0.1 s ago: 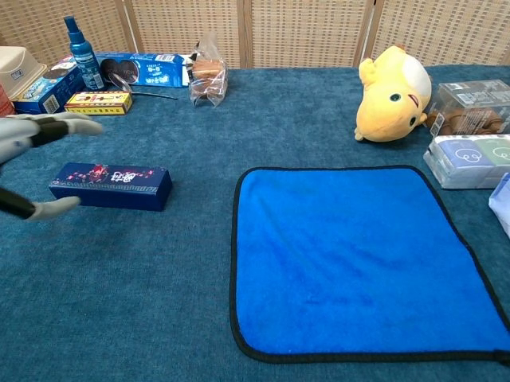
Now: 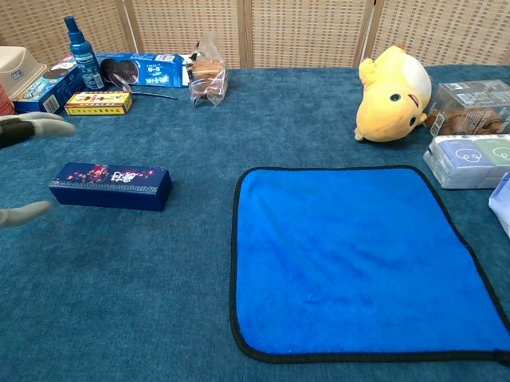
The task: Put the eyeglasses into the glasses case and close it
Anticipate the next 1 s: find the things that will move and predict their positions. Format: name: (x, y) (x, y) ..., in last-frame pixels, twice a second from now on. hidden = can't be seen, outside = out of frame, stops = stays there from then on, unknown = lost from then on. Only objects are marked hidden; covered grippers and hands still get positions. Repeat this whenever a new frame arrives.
robot's left hand: (59, 160) outside outside

